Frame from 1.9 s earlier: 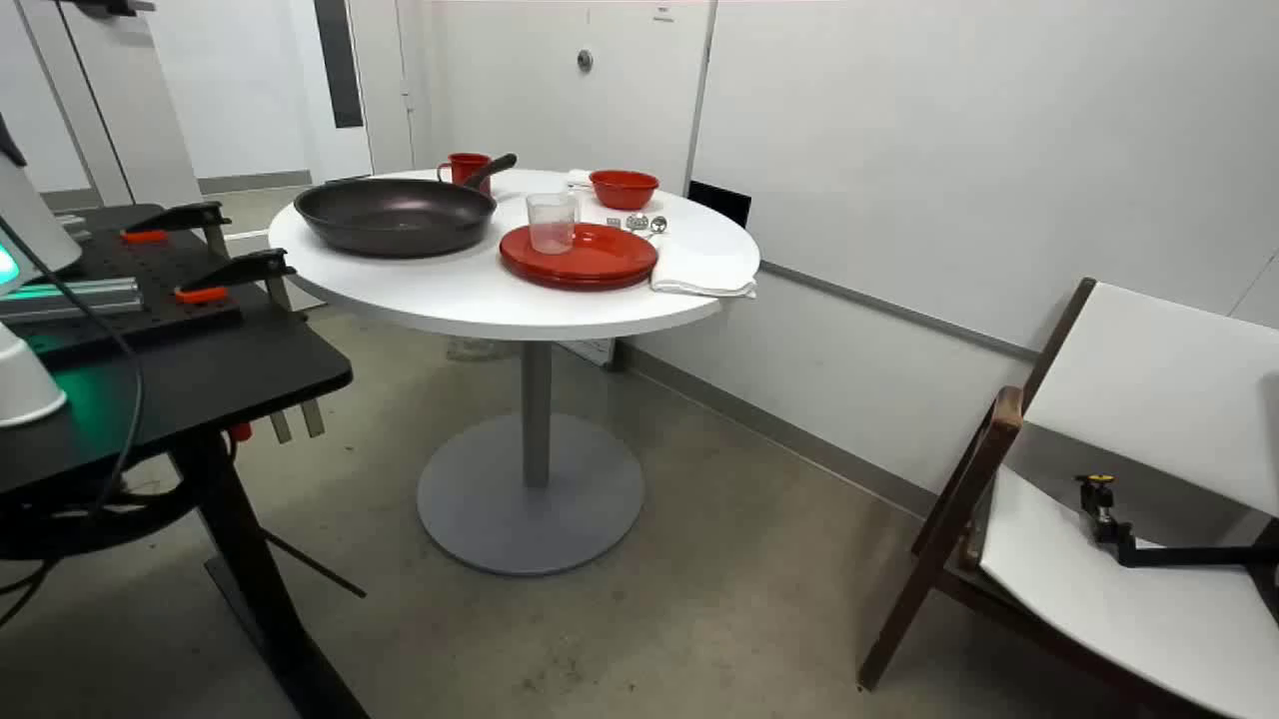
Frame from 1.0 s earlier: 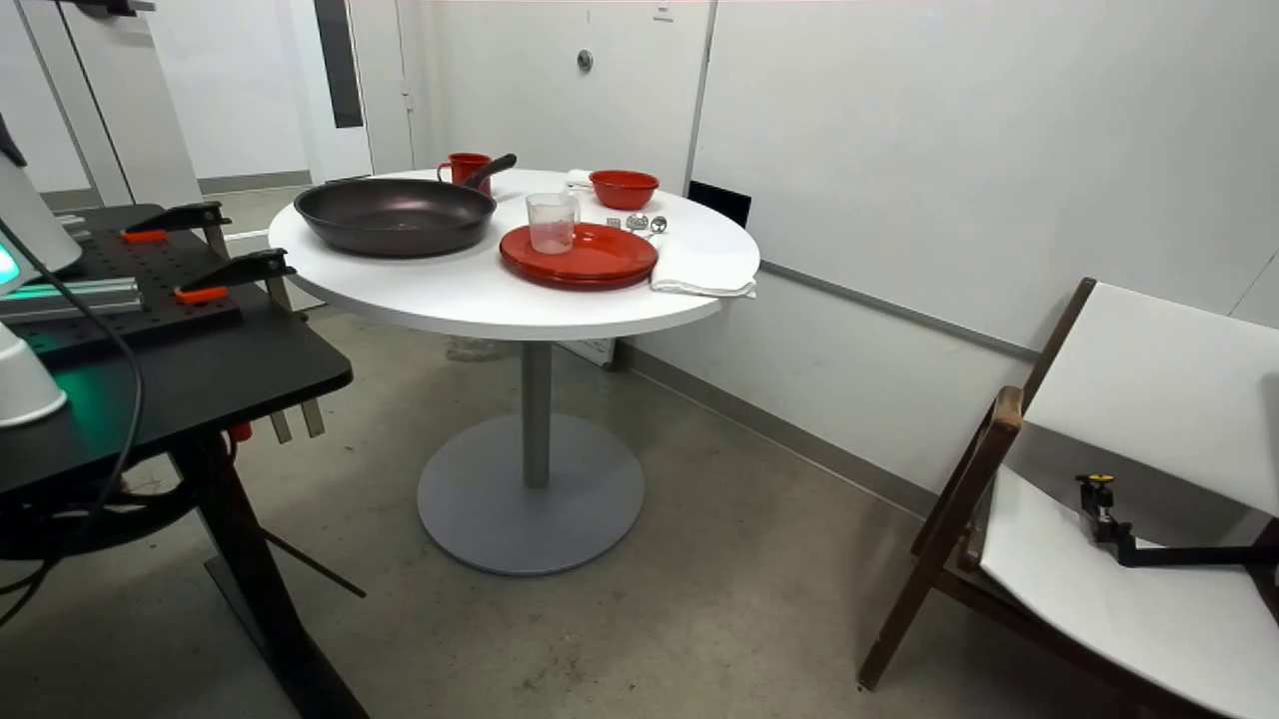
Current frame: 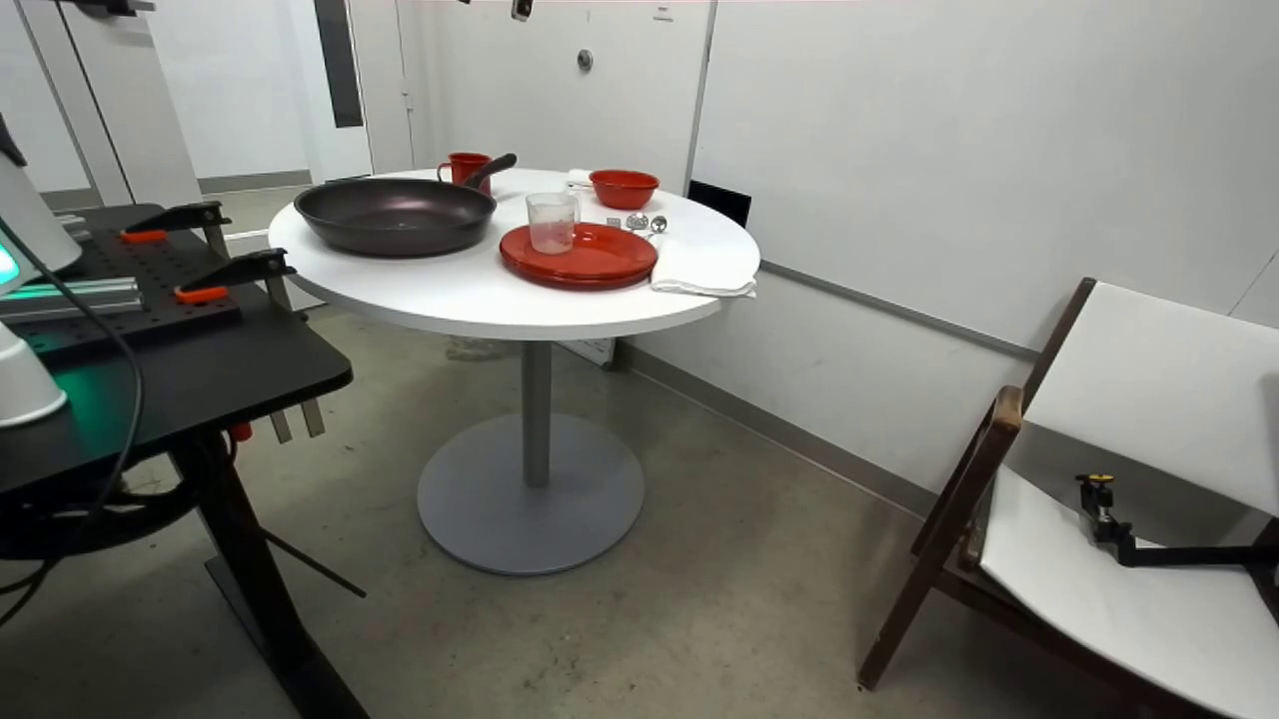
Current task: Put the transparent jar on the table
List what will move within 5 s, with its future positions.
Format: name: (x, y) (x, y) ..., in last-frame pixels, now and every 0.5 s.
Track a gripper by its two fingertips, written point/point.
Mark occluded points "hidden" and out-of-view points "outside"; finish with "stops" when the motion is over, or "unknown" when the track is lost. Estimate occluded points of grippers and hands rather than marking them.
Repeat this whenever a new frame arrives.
transparent plastic measuring cup: (552, 222) (552, 222) (552, 222) (552, 222) (552, 222) (552, 222) (552, 222) (551, 222) (544, 219) (532, 210) (541, 181)
gripper: (518, 22)/(466, 8) (540, 79)/(487, 67) (584, 127)/(535, 113) (606, 163)/(561, 146) (610, 180)/(566, 161) (600, 186)/(558, 164) (583, 204)/(543, 180) (569, 221)/(535, 199) (553, 221)/(542, 213) (548, 218)/(547, 217) (560, 189)/(559, 188)

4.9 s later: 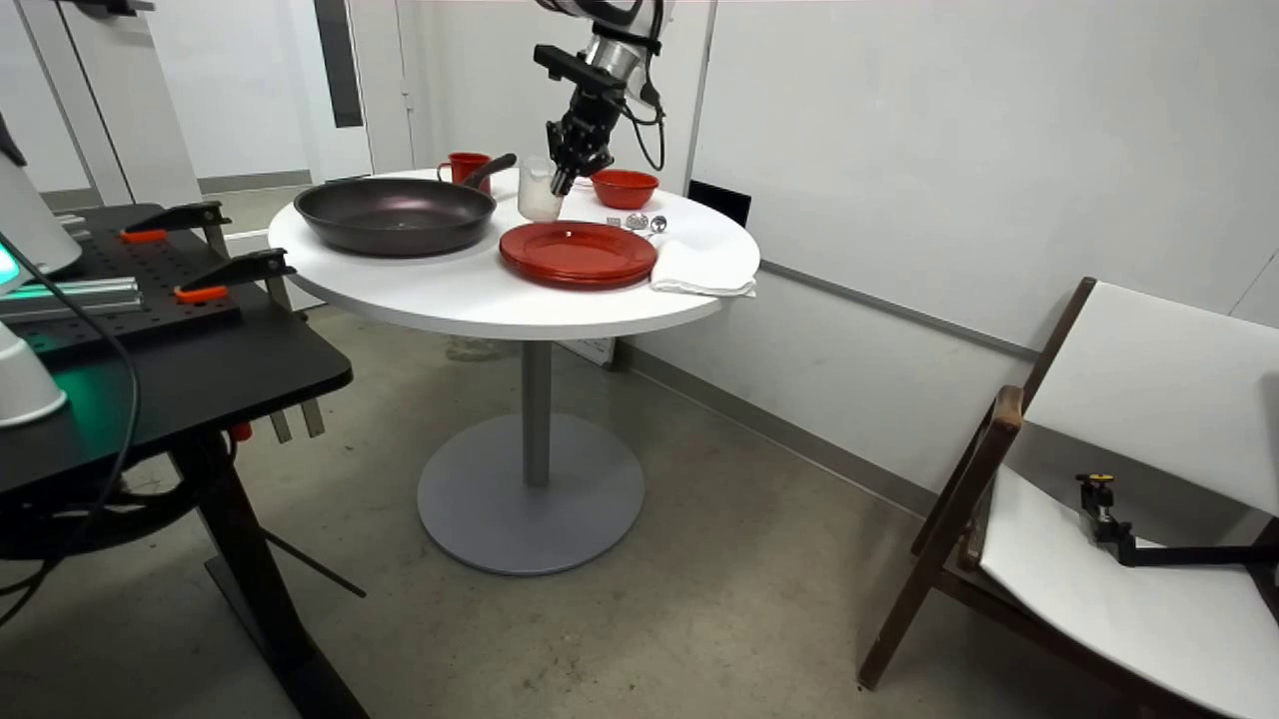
transparent plastic measuring cup: (540, 190) (550, 127) (532, 82) (514, 63) (500, 58) (499, 76) (494, 109) (486, 147) (491, 200) (494, 243) (485, 252)
gripper: (558, 197)/(556, 197) (571, 123)/(569, 123) (554, 78)/(552, 78) (537, 59)/(535, 59) (523, 55)/(521, 55) (523, 73)/(521, 73) (517, 108)/(515, 108) (501, 145)/(500, 145) (498, 197)/(496, 196) (503, 259)/(502, 258) (493, 268)/(492, 267)

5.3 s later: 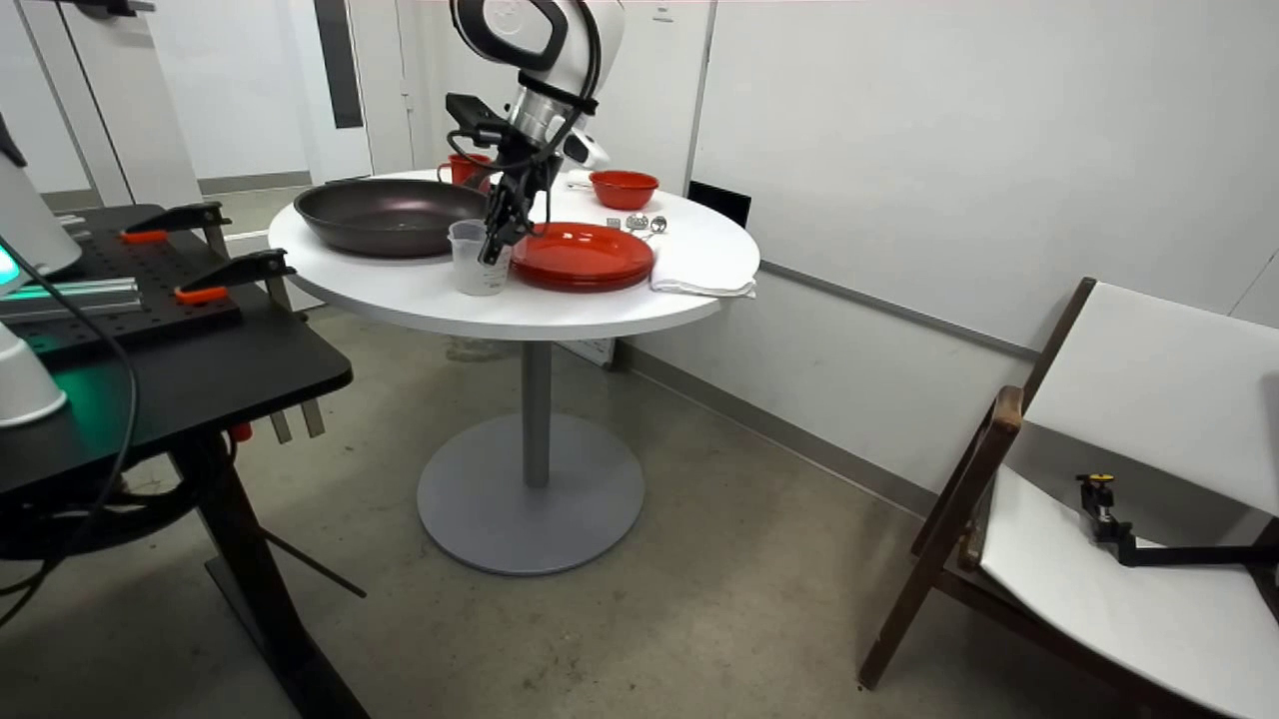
transparent plastic measuring cup: (480, 258) (492, 237) (504, 210) (476, 215) (460, 228) (446, 244) (442, 254) stops
gripper: (487, 266)/(486, 265) (514, 238)/(513, 237) (509, 218)/(509, 217) (483, 223)/(482, 222) (462, 239)/(462, 238) (450, 258)/(450, 257) (446, 266)/(445, 264) (444, 269)/(442, 264) (459, 267)/(451, 246) (507, 199)/(489, 175) (509, 85)/(474, 64)

